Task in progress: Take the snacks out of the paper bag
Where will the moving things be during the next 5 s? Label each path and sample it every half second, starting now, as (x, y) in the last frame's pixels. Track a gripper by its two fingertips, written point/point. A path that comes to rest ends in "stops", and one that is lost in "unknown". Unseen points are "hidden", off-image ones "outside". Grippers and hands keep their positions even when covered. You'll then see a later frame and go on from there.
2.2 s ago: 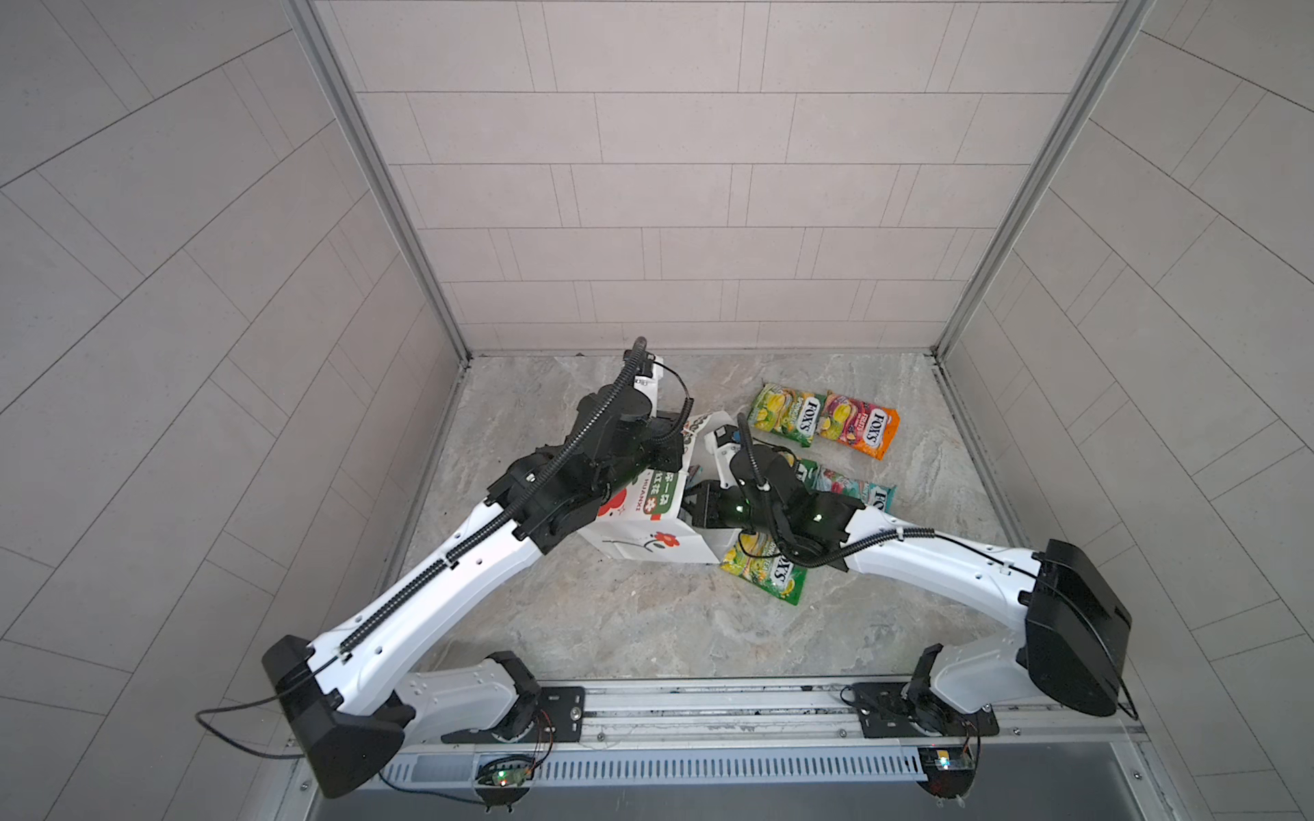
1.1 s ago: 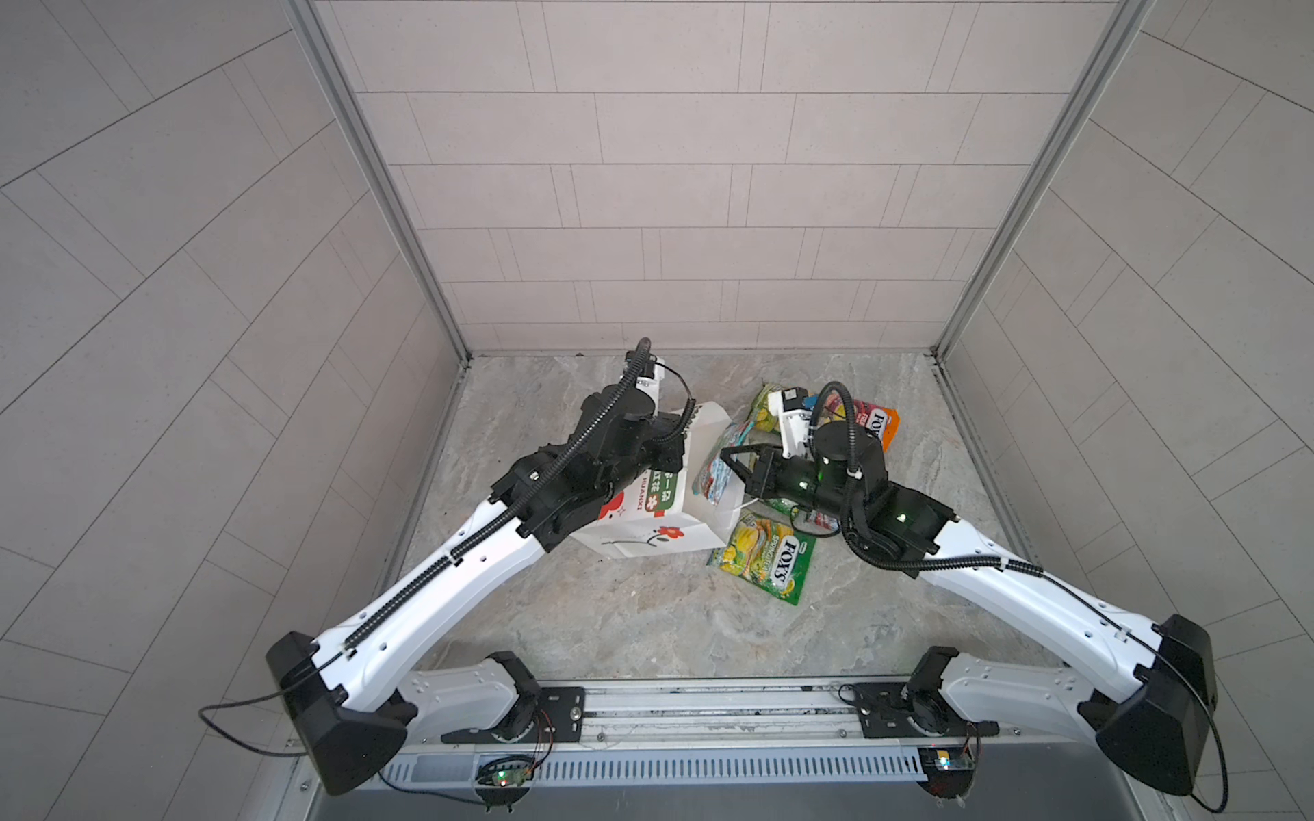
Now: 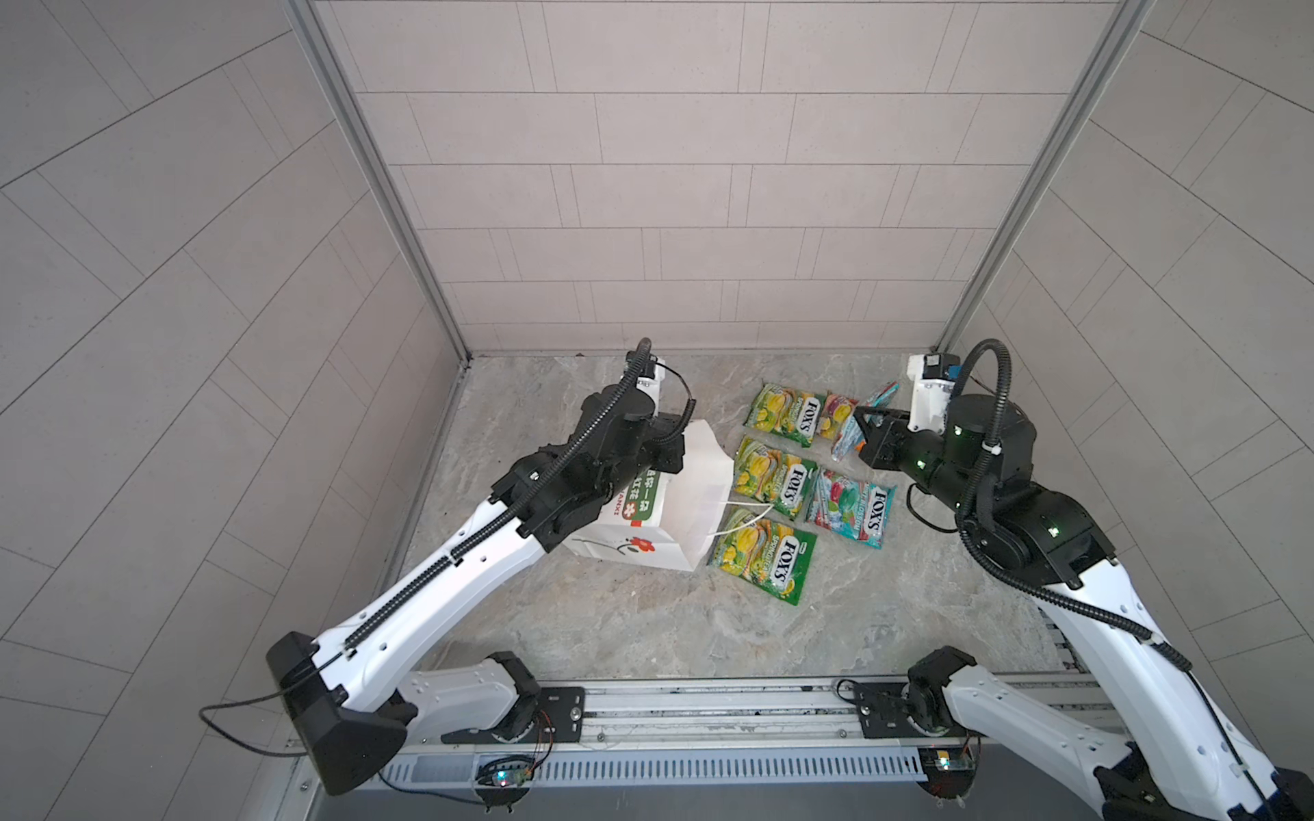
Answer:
white paper bag with red flower: (655, 501) (655, 501) (655, 501) (657, 501) (657, 501) (657, 501) (657, 501) (659, 503) (694, 491) (719, 467) (730, 451)
teal Fox's candy packet: (862, 425) (868, 479) (870, 533) (837, 558) (826, 566) (832, 572) (842, 578) stops
left gripper: (676, 449)/(671, 456) (676, 449)/(671, 456) (676, 449)/(671, 456) (677, 449)/(673, 456) (677, 449)/(673, 456) (677, 449)/(673, 456) (677, 449)/(673, 456) (679, 449)/(675, 456) (710, 417)/(707, 425) (732, 380)/(730, 388) (716, 361)/(714, 369)
right gripper: (852, 415)/(856, 408) (868, 474)/(871, 466) (874, 529)/(876, 520) (843, 553)/(845, 545) (829, 553)/(831, 546) (845, 559)/(847, 551) (855, 560)/(857, 552) (856, 553)/(871, 534) stops

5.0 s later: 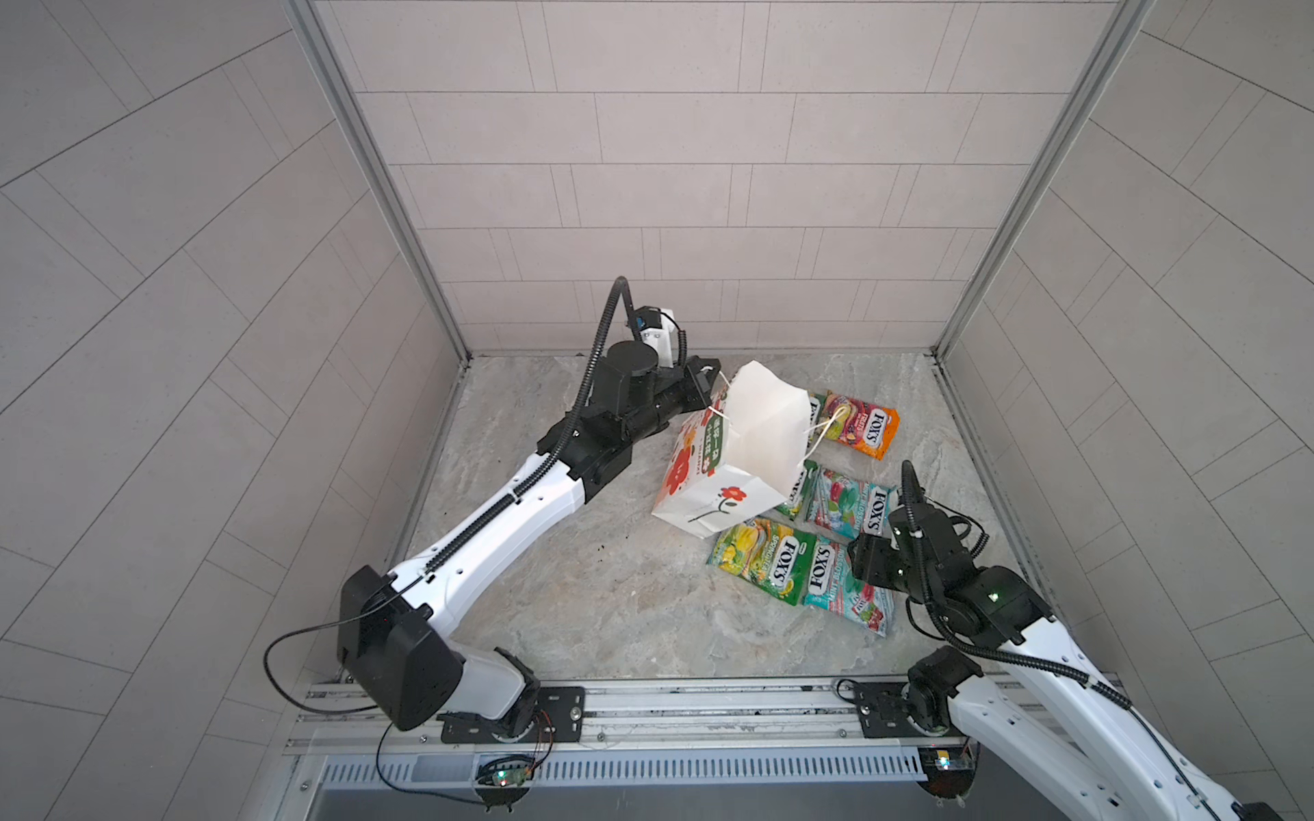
white paper bag with red flower: (731, 452) (717, 446) (700, 443) (690, 443) (683, 443) stops
left gripper: (719, 361)/(717, 369) (680, 359)/(678, 367) (645, 359)/(643, 367) (637, 367)/(634, 377) (639, 364)/(634, 384) (615, 362)/(610, 390) (558, 384)/(550, 410) (507, 431)/(540, 437) (501, 472)/(546, 478) (503, 478)/(550, 482) (503, 467)/(553, 469)
right gripper: (846, 552)/(866, 532) (845, 552)/(865, 532) (843, 552)/(864, 532) (842, 552)/(862, 533) (842, 551)/(862, 532) (847, 543)/(870, 525) (864, 499)/(895, 488) (895, 474)/(934, 470) (889, 486)/(934, 484) (877, 486)/(924, 486) (867, 475)/(919, 477)

